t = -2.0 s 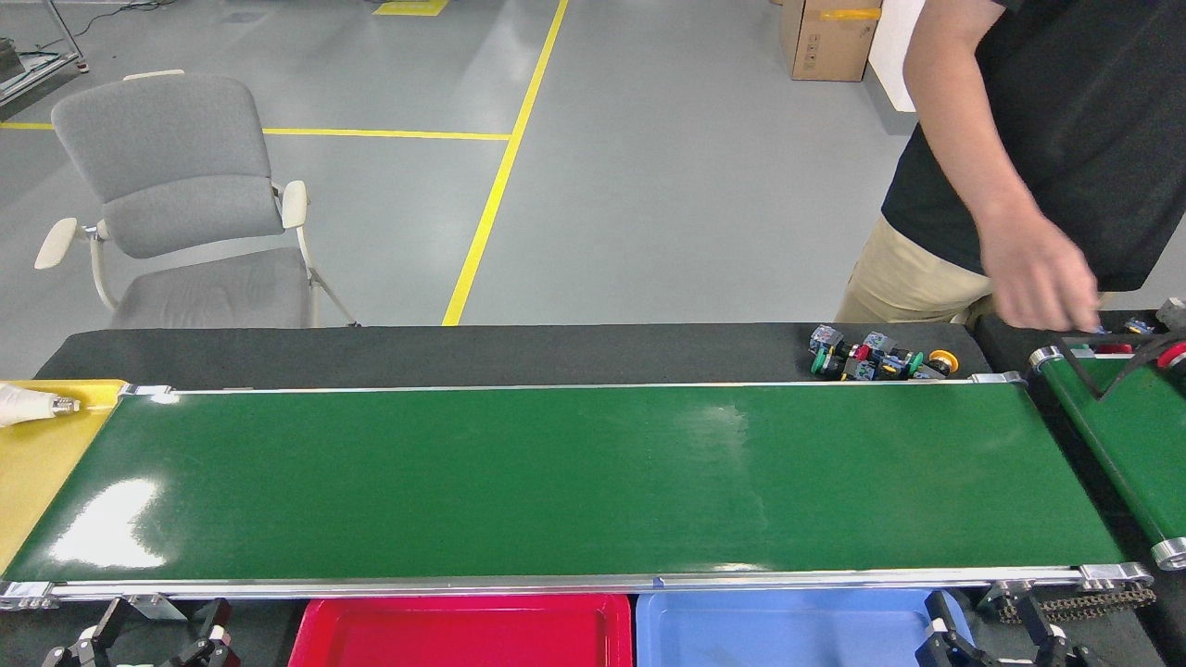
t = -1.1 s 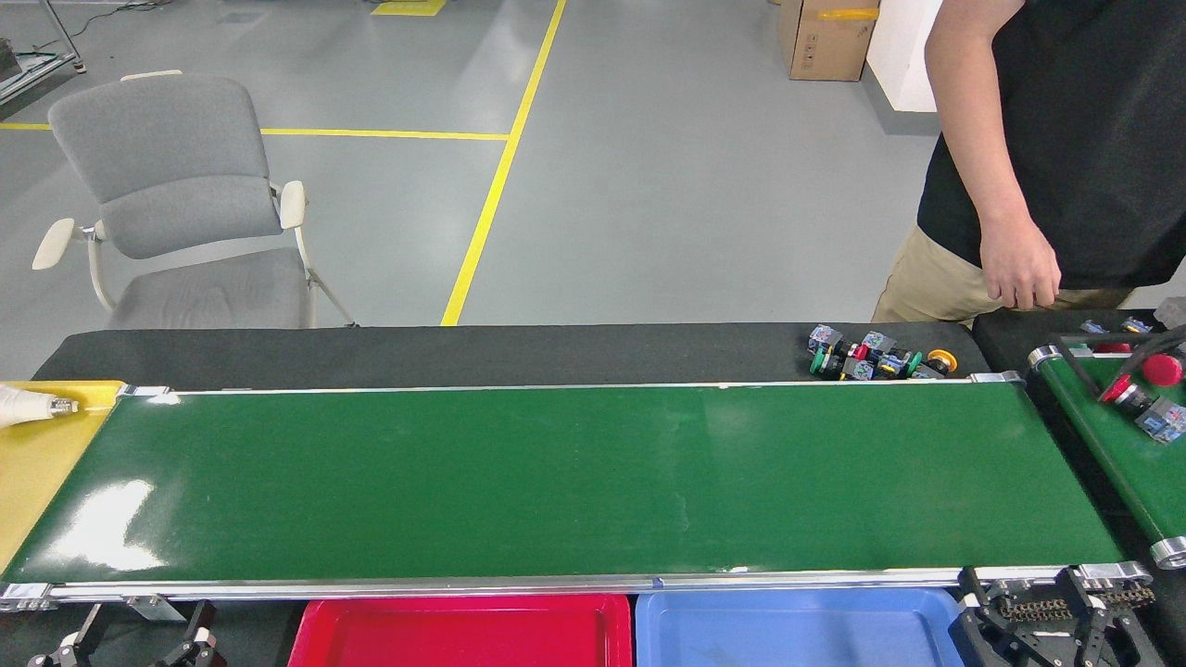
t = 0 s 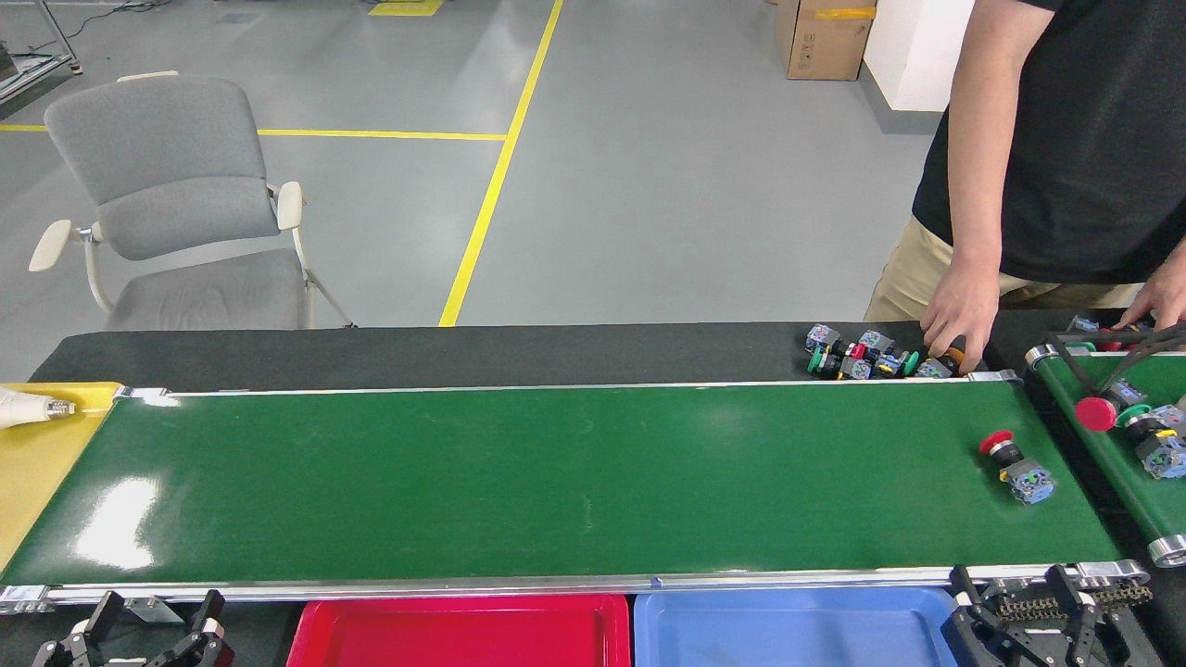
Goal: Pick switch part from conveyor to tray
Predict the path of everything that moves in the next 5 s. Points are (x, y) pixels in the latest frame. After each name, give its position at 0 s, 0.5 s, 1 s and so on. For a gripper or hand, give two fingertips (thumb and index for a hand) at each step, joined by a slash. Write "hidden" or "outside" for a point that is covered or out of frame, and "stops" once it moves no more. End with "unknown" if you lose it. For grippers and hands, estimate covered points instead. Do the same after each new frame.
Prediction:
red push-button switch: (1017, 467) (987, 471) (947, 472) (904, 472) (863, 472) (838, 474) (670, 585) hidden hidden hidden hidden
red push-button switch: (1108, 408) (1059, 425) (1025, 434) (982, 435) (951, 434) (916, 435) (883, 437) (852, 441) (807, 439) (771, 439) (741, 438)
green push-button switch: (1153, 443) (1064, 488) (1012, 501) (965, 504) (909, 487) (872, 476) (702, 562) (505, 620) (478, 624) stops
green push-button switch: (1179, 419) (1135, 451) (1042, 480) (979, 474) (925, 447) (885, 436) (849, 439) (819, 441) (773, 439) (738, 439) (701, 439)
white circuit breaker: hidden (1159, 419) (1132, 430) (1058, 442) (1015, 450) (979, 454) (946, 457) (913, 459) (865, 458) (826, 458) (791, 452)
yellow push-button switch: (938, 365) hidden hidden hidden (1184, 409) (1170, 411) (1154, 429) (1108, 462) (1011, 494) (962, 505) (922, 504)
green push-button switch: (821, 350) (825, 350) (825, 350) (825, 350) (830, 352) (832, 352) (823, 362) (904, 310) (1098, 284) hidden hidden
green push-button switch: hidden hidden (1097, 269) hidden hidden (1173, 385) (1163, 397) (1155, 416) (1121, 432) (1069, 423) (1025, 414)
red push-button switch: hidden hidden (1153, 259) hidden hidden hidden hidden (1180, 446) (1159, 470) (1103, 505) (1057, 510)
red push-button switch: hidden hidden (1175, 252) hidden hidden hidden hidden hidden (1179, 456) (1133, 486) (1087, 493)
red push-button switch: (865, 346) (869, 346) (869, 346) (869, 346) (876, 348) (880, 352) (882, 361) (935, 292) (1107, 251) hidden hidden
green push-button switch: (882, 365) (886, 365) (886, 365) (886, 365) (892, 368) (895, 371) (918, 371) (1050, 277) hidden hidden hidden
red push-button switch: (843, 358) (847, 358) (847, 358) (847, 358) (853, 361) (856, 363) (898, 373) (1035, 300) hidden hidden hidden
hand on the left: (949, 345)/(966, 371) (1112, 324)/(1093, 334) (1112, 263)/(1084, 287) (1166, 258)/(1151, 278) (964, 268)/(934, 284) (864, 339)/(853, 360) (860, 348)/(840, 368) (954, 283)/(918, 300) (1120, 236)/(1088, 266) (1179, 262)/(1171, 290) (1184, 280)/(1181, 306)
hand on the right: (1117, 328)/(1149, 339) (1111, 311)/(1142, 334) (1146, 249)/(1170, 271) outside (1086, 274)/(1099, 304) (890, 354)/(911, 380) (913, 363)/(939, 385) (1059, 262)/(1057, 288) outside outside outside
robot's left gripper: (121, 598)/(215, 597) (130, 596)/(223, 597) (131, 595)/(223, 596) (130, 589)/(223, 590) (130, 587)/(223, 588) (130, 582)/(223, 584) (130, 585)/(223, 587) (142, 584)/(233, 590) (140, 585)/(231, 590) (152, 573)/(242, 579) (152, 570)/(241, 575)
robot's right gripper: (1055, 574)/(964, 572) (1058, 553)/(969, 549) (1051, 535)/(965, 530) (1006, 516)/(926, 520) (913, 484)/(843, 498) (849, 472)/(845, 473) (709, 533)/(668, 604) (663, 556)/(620, 631) (990, 586)/(903, 583) (856, 442)/(777, 447) (794, 452)/(787, 453)

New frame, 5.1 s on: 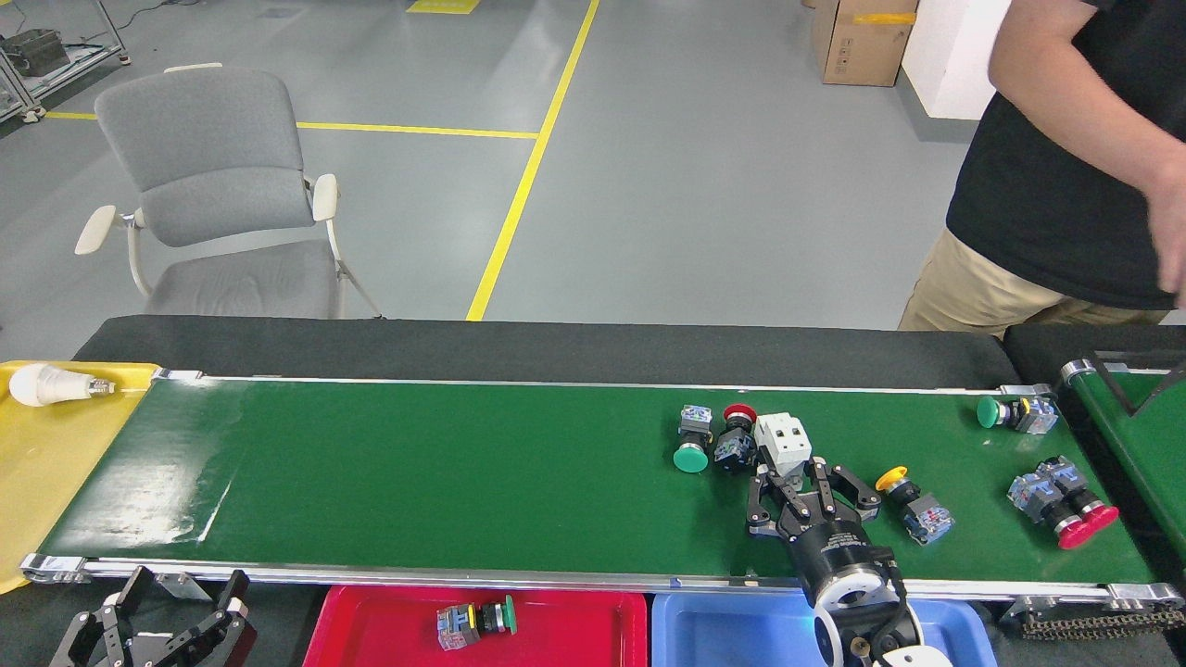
red push-button switch: (736, 437) (683, 437) (642, 437) (597, 435) (555, 435) (516, 433) (480, 432) (471, 494) (487, 620) (519, 663) (522, 665)
green push-button switch: (476, 623) (471, 624) (472, 624) (471, 624) (474, 622) (470, 621) (468, 621) (465, 623) (469, 624) (495, 610) (498, 610)
green push-button switch: (693, 439) (649, 439) (609, 437) (564, 437) (523, 435) (482, 435) (448, 431) (443, 482) (464, 591) (490, 645) (492, 645)
white circuit breaker: (784, 450) (914, 586) hidden hidden hidden hidden (856, 665) hidden hidden hidden hidden
yellow push-button switch: (914, 504) (868, 504) (826, 502) (775, 500) (730, 497) (677, 520) (606, 629) hidden hidden hidden hidden
green push-button switch: hidden hidden (1167, 422) (1137, 446) (1032, 470) (987, 467) (942, 465) (898, 464) (866, 467) (863, 481) (821, 477)
green push-button switch: (1017, 413) (975, 411) (937, 411) (892, 409) (850, 407) (809, 406) (767, 404) (727, 405) (695, 406) (695, 409) (658, 407)
red push-button switch: (1049, 510) (1003, 506) (961, 506) (910, 504) (864, 502) (818, 500) (772, 497) (728, 498) (690, 501) (682, 504) (639, 500)
red push-button switch: (1079, 493) (1031, 489) (990, 489) (939, 487) (893, 485) (848, 483) (803, 481) (758, 481) (722, 484) (715, 489) (671, 485)
red push-button switch: hidden hidden hidden (1163, 413) (1131, 439) (1047, 428) (1004, 427) (963, 425) (933, 429) (937, 446) (897, 444)
green push-button switch: hidden hidden hidden (1181, 394) (1167, 418) (1128, 423) (1069, 430) (1024, 430) (995, 435) (1002, 457) (962, 455)
red push-button switch: hidden hidden hidden hidden hidden (1164, 446) (1088, 480) (1035, 492) (1003, 499) (1004, 522) (959, 520)
white circuit breaker: hidden hidden hidden hidden hidden hidden (1154, 422) (1141, 428) (1127, 448) (1115, 498) (1071, 497)
hand on the left: (1184, 282)/(1180, 308) (1082, 299)/(1073, 339) (1073, 315)/(1058, 345) (1068, 312)/(1052, 341) (1070, 315)/(1057, 344) (1050, 310)/(1039, 336) (980, 273)/(967, 290) (887, 248)/(871, 264) (885, 249)/(872, 264) (928, 257)/(910, 273) (924, 264)/(906, 280)
hand on the right: outside outside outside outside outside outside (1084, 282)/(1093, 291) (1065, 274)/(1070, 287) (1060, 278)/(1060, 292) (1118, 298)/(1118, 311) (1118, 293)/(1119, 306)
robot's left gripper: (153, 571)/(242, 576) (144, 580)/(234, 584) (286, 526)/(366, 551) (451, 464)/(522, 490) (459, 454)/(527, 475) (457, 452)/(524, 472) (444, 434)/(511, 447) (430, 438)/(438, 438) (459, 611)/(505, 658) (363, 581)/(438, 616) (261, 573)/(348, 578)
robot's right gripper: (787, 449)/(781, 449) (950, 595)/(904, 620) (986, 588)/(907, 600) (858, 519)/(781, 537) (729, 488)/(703, 496) (678, 499)/(673, 501) (603, 583)/(556, 665) (871, 547)/(797, 566) (1007, 570)/(918, 566) (917, 485)/(838, 487) (832, 469)/(814, 471)

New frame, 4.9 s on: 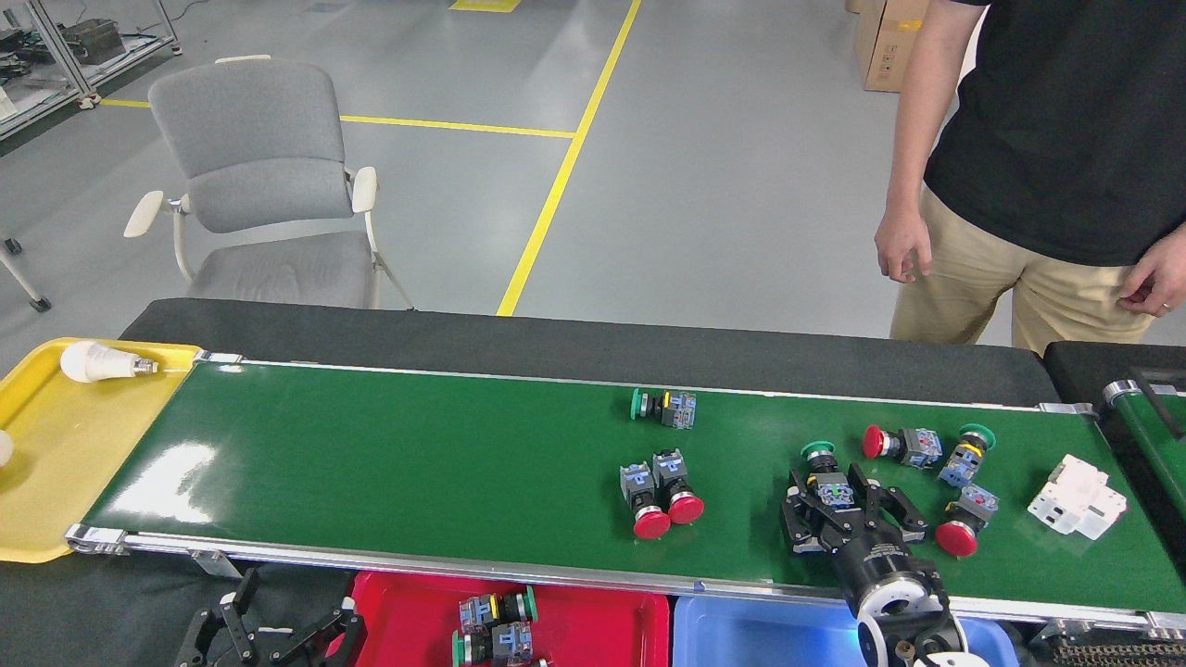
green push-button switch: (498, 610) (493, 610) (487, 611) (465, 621) (469, 620) (477, 615) (480, 612) (479, 613) (481, 613) (482, 615) (452, 625)
green push-button switch: (493, 645) (487, 645) (484, 646) (463, 654) (465, 653) (472, 648) (476, 647) (479, 650) (491, 655) (490, 650) (466, 654)
green push-button switch: (827, 478) (755, 503) (590, 650) (571, 656) (574, 656) (579, 654) (581, 653) (581, 655) (585, 657) (584, 658) (562, 659)
green push-button switch: (663, 408) (621, 404) (577, 403) (511, 406) (478, 405) (452, 402) (421, 398) (384, 397) (355, 395) (314, 396) (233, 417)
red push-button switch: (645, 500) (598, 498) (549, 497) (480, 500) (441, 499) (414, 488) (392, 470) (397, 507) (434, 634) (408, 652) (370, 661)
red push-button switch: (676, 485) (633, 483) (584, 482) (514, 485) (477, 483) (447, 476) (422, 465) (433, 503) (489, 630) (506, 652) (487, 655)
red push-button switch: (902, 445) (857, 440) (810, 436) (741, 428) (706, 428) (679, 428) (643, 426) (605, 426) (573, 424) (531, 426) (456, 434)
green push-button switch: (967, 456) (922, 450) (873, 445) (802, 435) (767, 434) (738, 435) (701, 435) (662, 434) (629, 434) (586, 434) (512, 438)
red push-button switch: (966, 521) (918, 514) (867, 510) (794, 498) (755, 498) (729, 496) (713, 504) (628, 590) (592, 637) (584, 643) (559, 647)
white circuit breaker: (1077, 498) (1029, 490) (978, 485) (904, 469) (867, 469) (836, 472) (800, 472) (756, 471) (721, 472) (676, 471) (602, 469)
hand on the right: (1121, 293)/(1121, 306) (1113, 293)/(1118, 306) (1167, 283)/(1180, 291) outside outside outside outside outside outside outside outside
robot's left gripper: (258, 576)/(345, 580) (283, 550)/(368, 562) (381, 537)/(459, 562) (406, 522)/(483, 542) (409, 501)/(483, 518) (411, 467)/(482, 480) (391, 459)/(438, 461) (408, 461)/(425, 461) (438, 589)/(500, 642) (275, 569)/(357, 575) (289, 512)/(370, 524)
robot's right gripper: (832, 471)/(811, 473) (727, 471)/(711, 480) (622, 557)/(580, 639) (885, 566)/(805, 580) (786, 507)/(708, 524) (743, 479)/(717, 484) (734, 478)/(725, 480) (623, 589)/(562, 658) (819, 532)/(741, 562) (1041, 576)/(949, 571) (1075, 562)/(979, 556)

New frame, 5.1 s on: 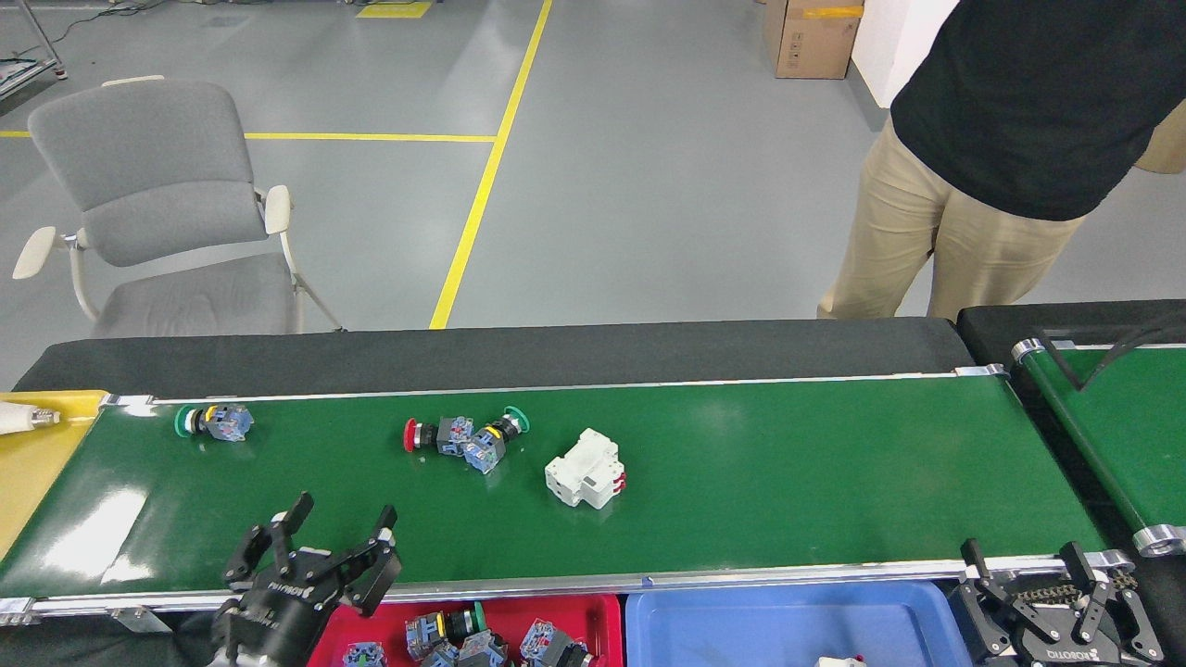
green push-button switch: (215, 422) (158, 431) (113, 436) (79, 436) (55, 432) (46, 435) (46, 438) (35, 445) stops
red push-button switch: (439, 435) (385, 441) (346, 442) (322, 435) (301, 428) (274, 425) (226, 430) (181, 435) (144, 435) (115, 432) (75, 441)
green push-button switch: (495, 439) (443, 443) (399, 447) (396, 470) (438, 526) (434, 637) (405, 651) stops
white circuit breaker: (586, 469) (532, 472) (486, 475) (457, 478) (446, 484) (412, 484) (360, 487) (314, 491) (276, 492) (351, 496) (616, 546)
hand on the right: outside outside outside outside outside outside (682, 72)/(684, 91) (608, 64)/(612, 82) (531, 91)/(531, 107) (482, 106)/(473, 122) outside
robot's left gripper: (312, 498)/(389, 511) (356, 476)/(424, 490) (354, 453)/(417, 461) (389, 454)/(397, 455) (428, 514)/(449, 527) (371, 606)/(436, 649) (178, 613)/(268, 610) (226, 511)/(304, 522) (241, 499)/(311, 505) (307, 479)/(310, 480) (651, 542)/(679, 570)
robot's right gripper: (1069, 550)/(975, 546) (1057, 555)/(966, 553) (1037, 540)/(948, 541) (1011, 536)/(925, 540) (1013, 536)/(926, 539) (1026, 546)/(937, 550) (1000, 579)/(909, 578) (976, 565)/(887, 567) (976, 548)/(887, 552) (980, 545)/(890, 551) (1017, 520)/(924, 523)

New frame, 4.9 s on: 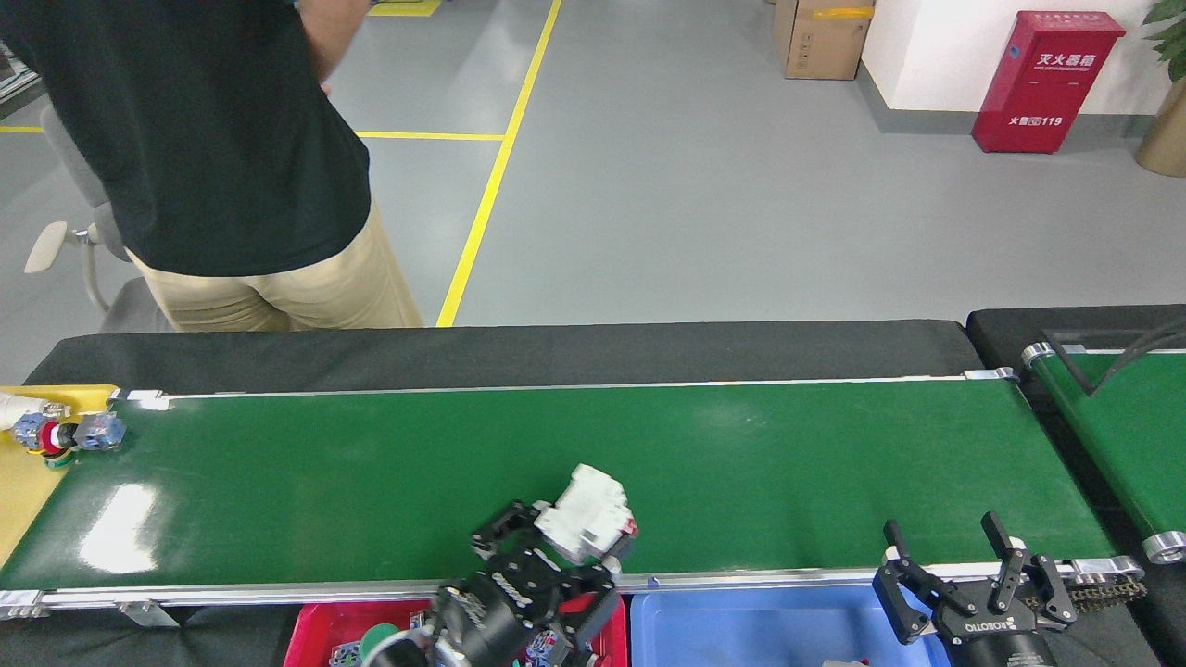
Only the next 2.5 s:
green push-button switch: (450, 623) (447, 624) (464, 617) (474, 613) (447, 625) (441, 628)
green push-button switch: (43, 437) (21, 444) (51, 428) (45, 434) (15, 460) hidden
red push-button switch: (348, 660) (346, 661) (363, 655) (374, 652) (345, 662) (339, 663)
red push-button switch: (83, 434) (55, 461) (82, 448) (103, 436) (45, 468) (15, 486)
green push-button switch: (404, 648) (400, 651) (418, 645) (430, 641) (399, 652) (393, 656)
red push-button switch: (560, 647) (555, 648) (573, 646) (584, 645) (554, 650) (549, 650)
white circuit breaker: (587, 515) (686, 622) (733, 657) (743, 658) (717, 655) (712, 654)
hand on the left: outside outside (48, 333)/(32, 346) (55, 395)/(28, 428) (54, 423)/(12, 444) (35, 476)/(4, 481)
robot's left gripper: (594, 510)/(603, 517) (661, 570)/(728, 631) (217, 524)/(304, 523) (171, 605)/(261, 604) (70, 627)/(172, 615) (50, 633)/(155, 618)
robot's right gripper: (986, 519)/(896, 525) (1047, 531)/(954, 530) (1021, 543)/(930, 544) (957, 560)/(873, 566) (956, 559)/(872, 566) (946, 559)/(862, 565)

